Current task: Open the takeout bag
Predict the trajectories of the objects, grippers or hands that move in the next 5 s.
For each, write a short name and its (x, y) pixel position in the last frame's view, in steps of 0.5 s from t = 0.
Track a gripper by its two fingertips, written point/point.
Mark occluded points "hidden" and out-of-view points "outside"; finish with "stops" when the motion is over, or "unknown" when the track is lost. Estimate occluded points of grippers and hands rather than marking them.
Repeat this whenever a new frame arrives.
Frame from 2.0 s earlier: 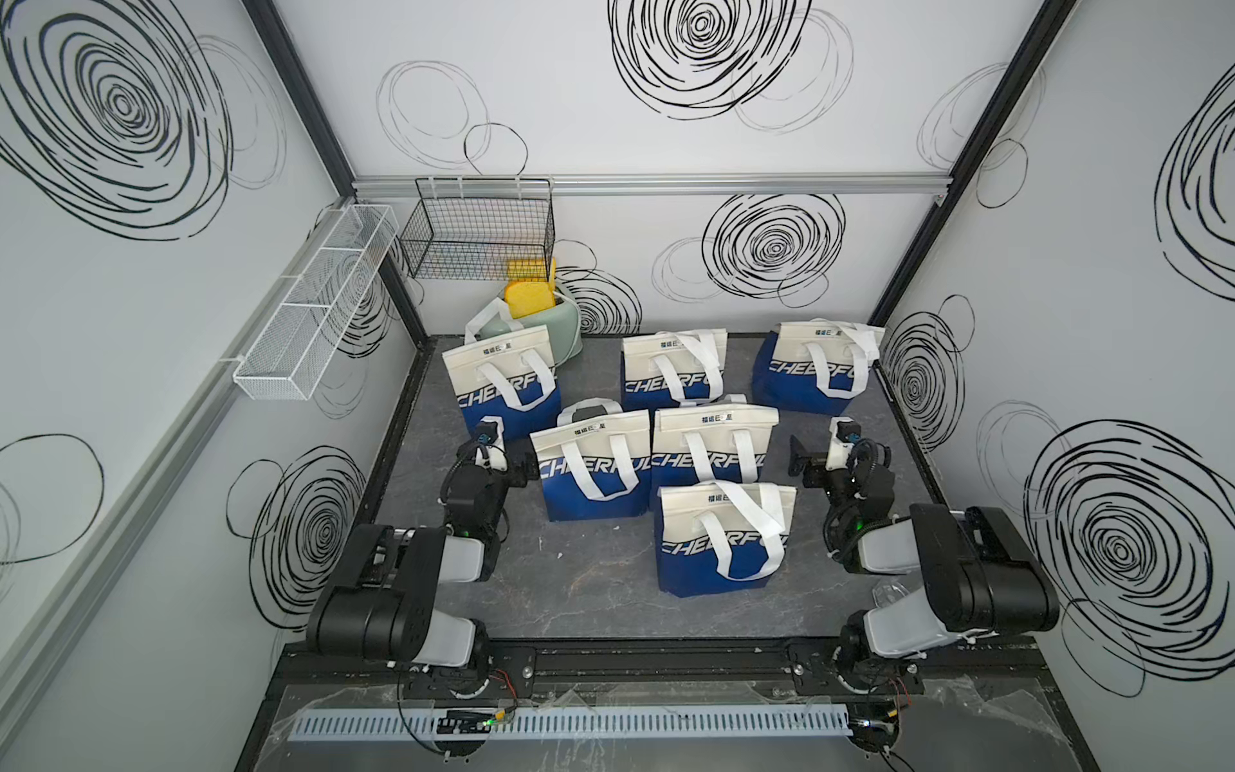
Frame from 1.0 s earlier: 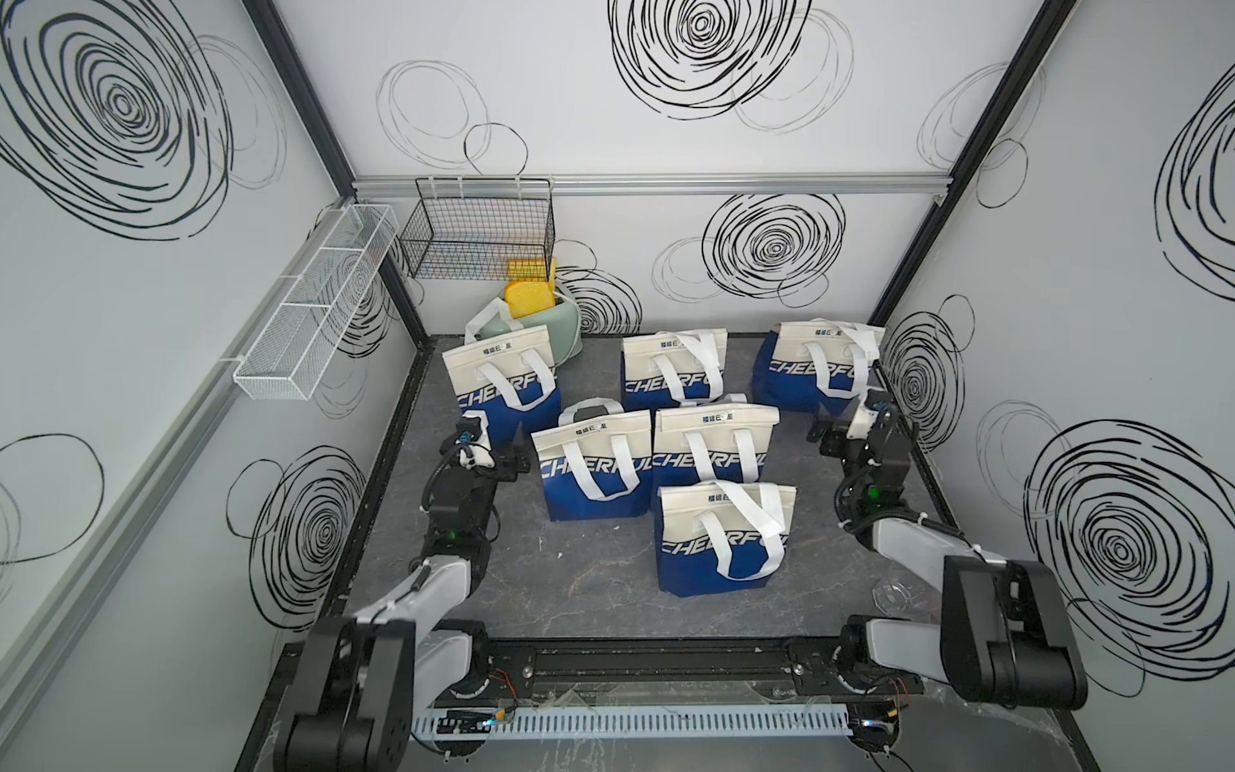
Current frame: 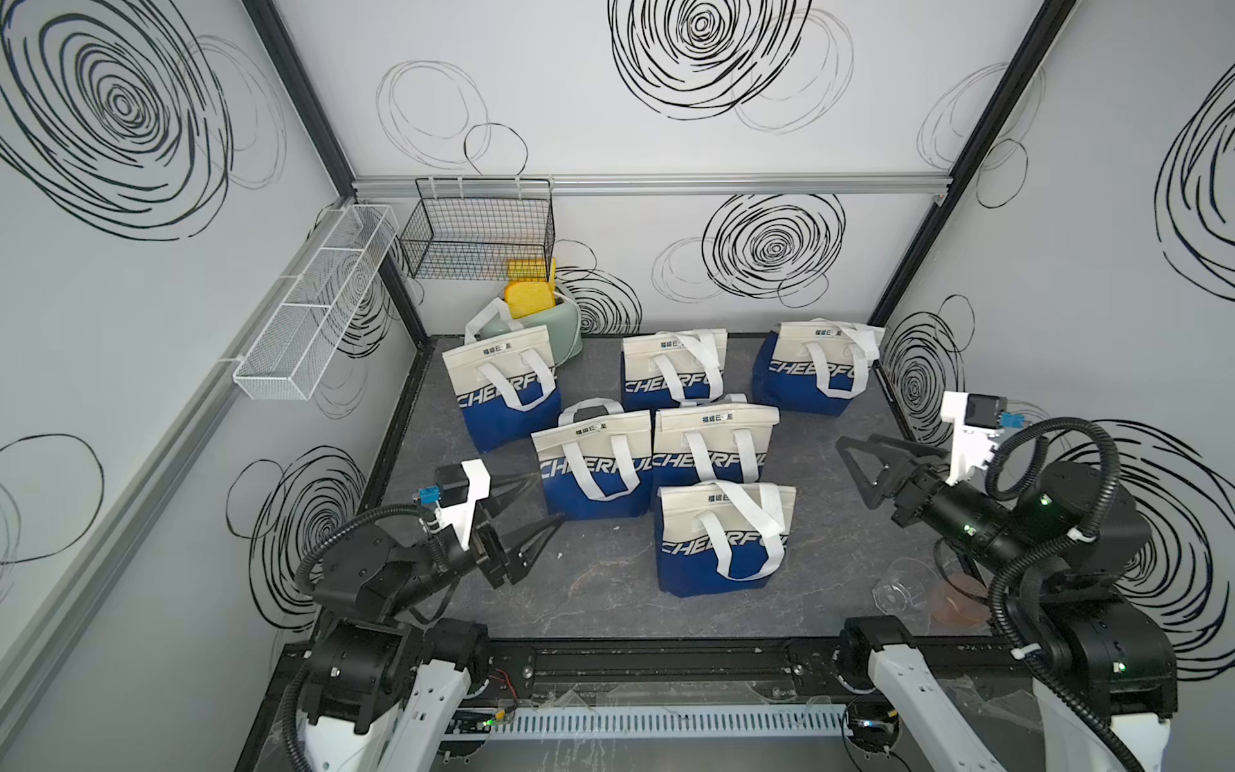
left gripper: (533, 479)/(562, 517) (635, 564)/(652, 593) (668, 576)/(684, 600) (654, 539)/(676, 562) (652, 521)/(677, 540) (659, 526)/(678, 541) (660, 527)/(671, 538) (660, 524)/(669, 533) (662, 523)/(670, 531) stops
right gripper: (837, 442)/(874, 436) (788, 436)/(825, 424) (747, 456)/(781, 442) (712, 493)/(742, 482) (679, 540)/(710, 525) (678, 535)/(708, 525) (675, 532)/(701, 525) (671, 527)/(690, 522) (670, 524)/(686, 521) (675, 520)/(690, 516) (681, 515)/(695, 511)

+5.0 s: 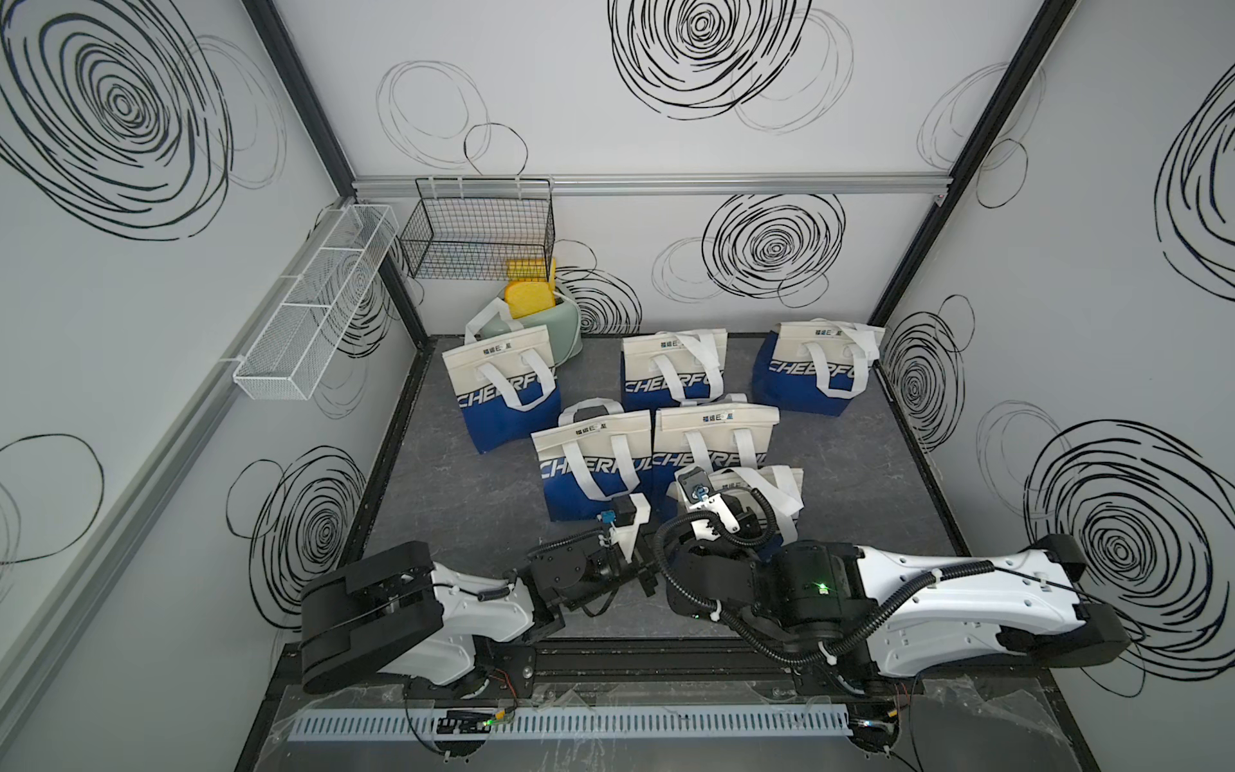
blue and cream takeout bag: (733, 529) (735, 530) (738, 534) (740, 530) (741, 529) (743, 529) (743, 529) (748, 537) (746, 525) (746, 506) (748, 508)
left gripper: (671, 521)/(679, 529) (673, 521)/(681, 529) (674, 521)/(682, 529) (682, 520)/(688, 527) (687, 517)/(693, 525) (689, 517)/(694, 525) (689, 517)/(695, 525) (690, 517)/(696, 525) (699, 514)/(703, 520) stops
right gripper: (681, 515)/(695, 511) (685, 510)/(697, 506) (690, 505)/(702, 501) (687, 512)/(701, 507) (689, 514)/(704, 508) (691, 510)/(706, 504) (689, 508)/(705, 502) (697, 503)/(712, 497) (726, 491)/(739, 485) (736, 460)/(751, 452) (722, 452)/(749, 447)

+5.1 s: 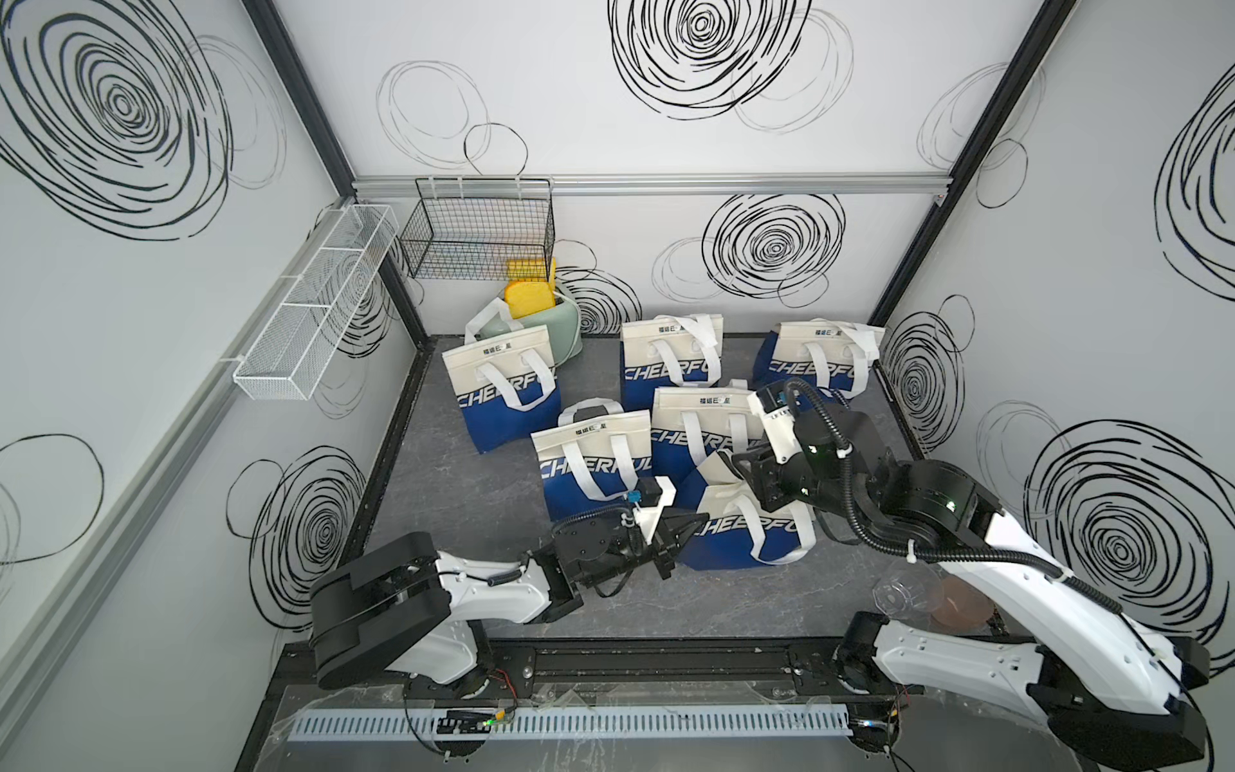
blue and cream takeout bag: (749, 510) (751, 521) (752, 523) (753, 525) (754, 527) (754, 527) (751, 527) (754, 531) (756, 550) (760, 532) (752, 513)
right gripper: (718, 452)/(749, 448) (728, 490)/(753, 475) (737, 496)/(760, 483) (743, 501)/(764, 492) (734, 507)/(756, 497) (736, 502)/(755, 492) (756, 496)/(770, 482) (753, 463)/(768, 452) (780, 440)/(803, 436) (772, 475)/(792, 464) (742, 487)/(765, 473)

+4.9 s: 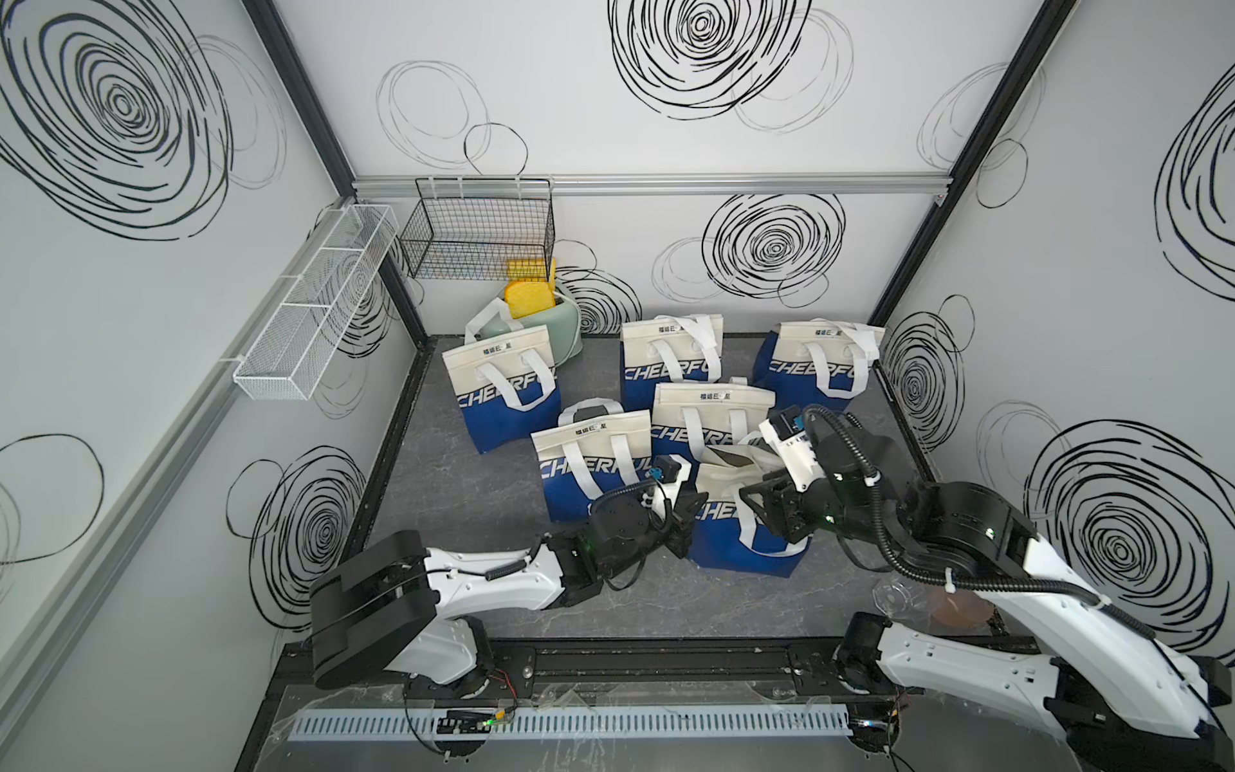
left gripper: (704, 490)/(708, 496) (704, 490)/(708, 496) (704, 490)/(708, 496) (701, 493)/(705, 499) (699, 496)/(702, 502) (699, 504)/(702, 510) (697, 507)/(701, 513) (698, 506)/(702, 512) (691, 511)/(695, 517) (696, 486)/(697, 541) (688, 495)/(703, 535)
right gripper: (739, 492)/(764, 477) (749, 473)/(768, 463) (746, 470)/(760, 461) (747, 466)/(756, 457) (760, 453)/(766, 447) (778, 447)/(782, 441) (783, 444)/(787, 438) (787, 439)/(791, 433) (784, 444)/(788, 438) (771, 458)/(775, 453) (764, 465)/(768, 459)

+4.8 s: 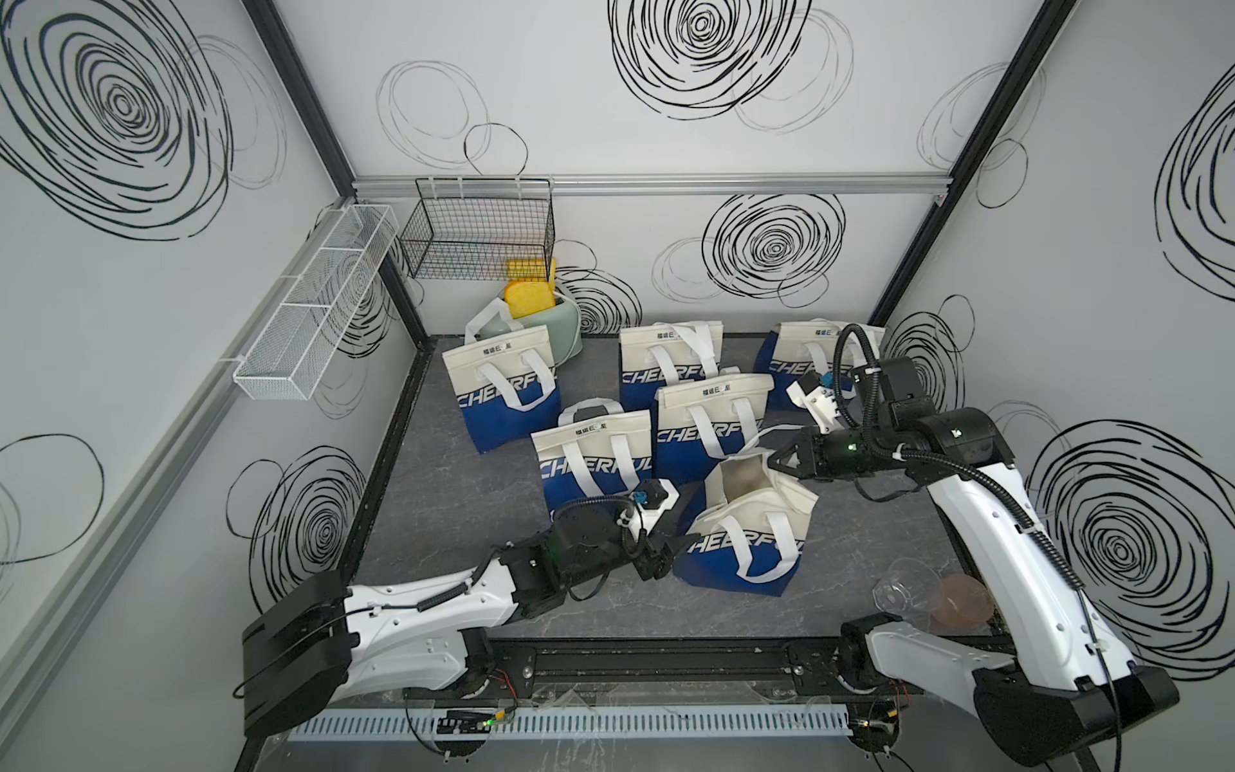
blue and cream takeout bag: (743, 525) (745, 529) (744, 530) (744, 532) (741, 531) (732, 523) (726, 516) (722, 512) (721, 512) (729, 503) (735, 491)
left gripper: (685, 494)/(700, 538) (695, 498)/(708, 527) (702, 497)/(712, 518) (708, 495)/(715, 509) (712, 494)/(716, 501) (704, 494)/(710, 500) (702, 494)/(708, 500) stops
right gripper: (766, 463)/(770, 457) (760, 469)/(764, 463) (762, 480)/(768, 471) (763, 491)/(771, 480) (763, 498)/(773, 484) (755, 487)/(765, 474) (738, 481)/(751, 468) (732, 476)/(745, 463) (729, 471)/(739, 462) (755, 452)/(761, 444) (772, 436)/(778, 428)

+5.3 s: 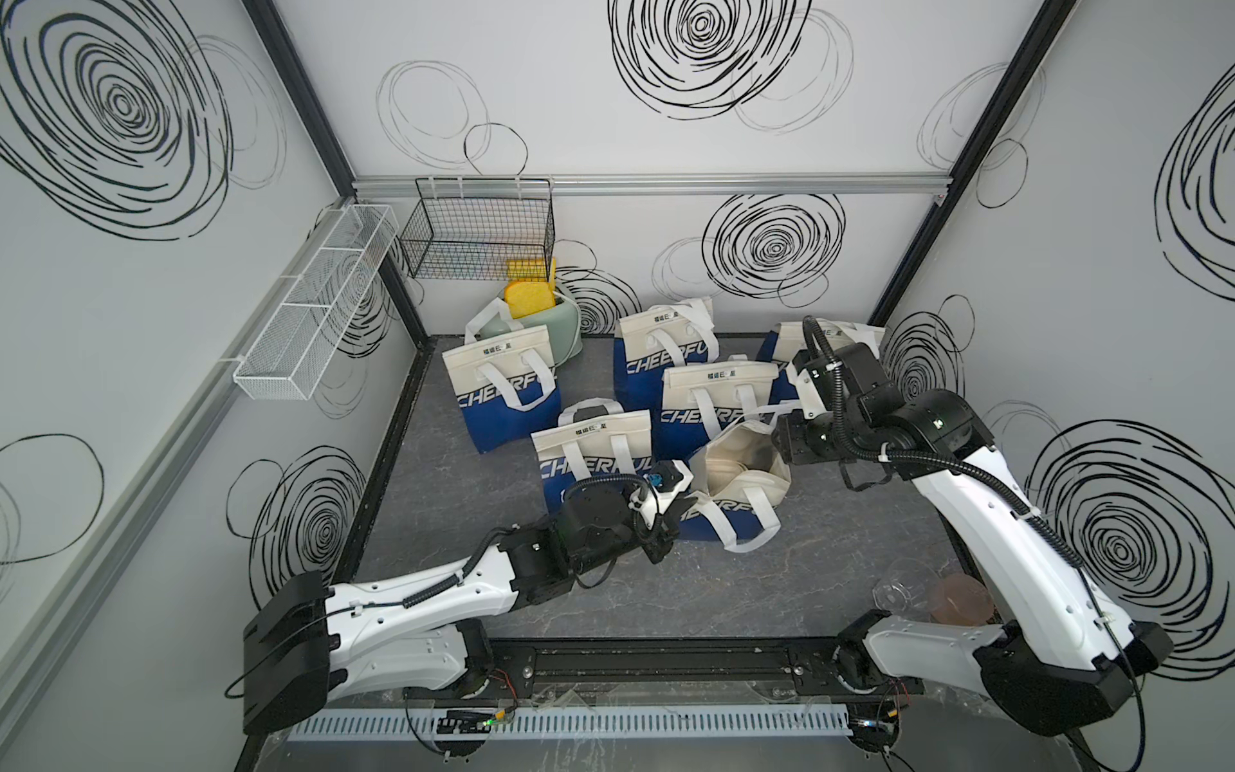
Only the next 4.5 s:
blue and cream takeout bag: (735, 484) (751, 475) (797, 480) (830, 489) stops
left gripper: (693, 492)/(699, 498) (726, 481)/(731, 486) (776, 479)/(782, 485) (809, 475)/(821, 490) (774, 468)/(799, 501) (677, 462)/(706, 494) (571, 443)/(596, 460) (533, 454)/(552, 463) stops
right gripper: (772, 432)/(778, 425) (787, 423)/(793, 417) (831, 411)/(836, 405) (832, 413)/(838, 407) (828, 412)/(839, 406) (800, 401)/(820, 393) (748, 385)/(777, 373) (716, 377)/(750, 363) (712, 395)/(748, 377) (711, 400)/(747, 380)

